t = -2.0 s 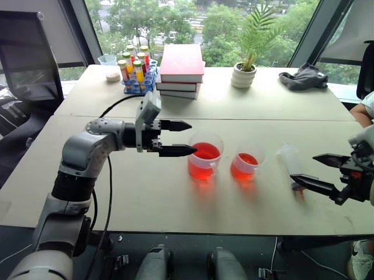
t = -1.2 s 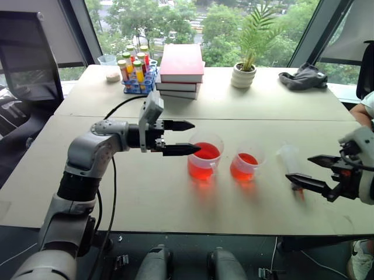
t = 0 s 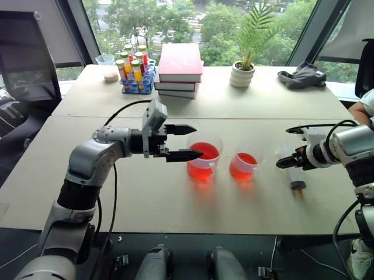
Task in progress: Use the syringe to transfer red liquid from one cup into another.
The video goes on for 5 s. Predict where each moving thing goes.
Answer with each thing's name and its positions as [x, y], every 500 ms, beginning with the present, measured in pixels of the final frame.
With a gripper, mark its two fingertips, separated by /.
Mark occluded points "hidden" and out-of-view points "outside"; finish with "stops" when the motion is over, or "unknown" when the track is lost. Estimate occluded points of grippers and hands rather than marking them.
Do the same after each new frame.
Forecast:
clear syringe with orange tip: [293, 167] [292, 134] [246, 110] [215, 118] [208, 132] [209, 131] [209, 128] [208, 124] [208, 120] [212, 109] [282, 79]
left gripper: [203, 153]/[197, 130] [195, 143]/[188, 121] [192, 129]/[185, 108] [201, 120]/[195, 98] [220, 116]/[213, 95] [218, 108]/[217, 105] [219, 102]/[218, 99] [217, 94]/[216, 91] [212, 92]/[209, 82] [197, 93]/[189, 71] [220, 103]/[214, 80]
right gripper: [276, 165]/[280, 162] [278, 132]/[283, 130] [233, 108]/[249, 105] [202, 118]/[222, 112] [196, 134]/[214, 127] [198, 133]/[216, 127] [197, 130]/[216, 124] [197, 130]/[215, 124] [197, 130]/[215, 123] [199, 116]/[219, 109] [262, 85]/[286, 83]

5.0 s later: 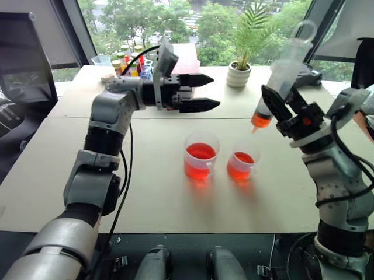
clear syringe with orange tip: [282, 79] [265, 116] [262, 119] [261, 121] [259, 123] [258, 125] [257, 123] [265, 116] [306, 90] [293, 164] [293, 167]
left gripper: [220, 103]/[214, 80] [266, 86]/[258, 61] [279, 88]/[274, 71] [282, 91]/[280, 85] [280, 97]/[279, 93] [278, 101]/[277, 96] [249, 94]/[244, 81] [218, 103]/[212, 83] [190, 149]/[193, 125] [192, 156]/[193, 132] [190, 151]/[190, 128]
right gripper: [262, 85]/[286, 83] [250, 121]/[271, 119] [247, 124]/[268, 121] [245, 125]/[266, 121] [244, 125]/[265, 121] [244, 124]/[265, 119] [242, 123]/[264, 118] [250, 116]/[271, 111] [292, 87]/[304, 82] [279, 158]/[285, 155] [283, 156]/[288, 155]

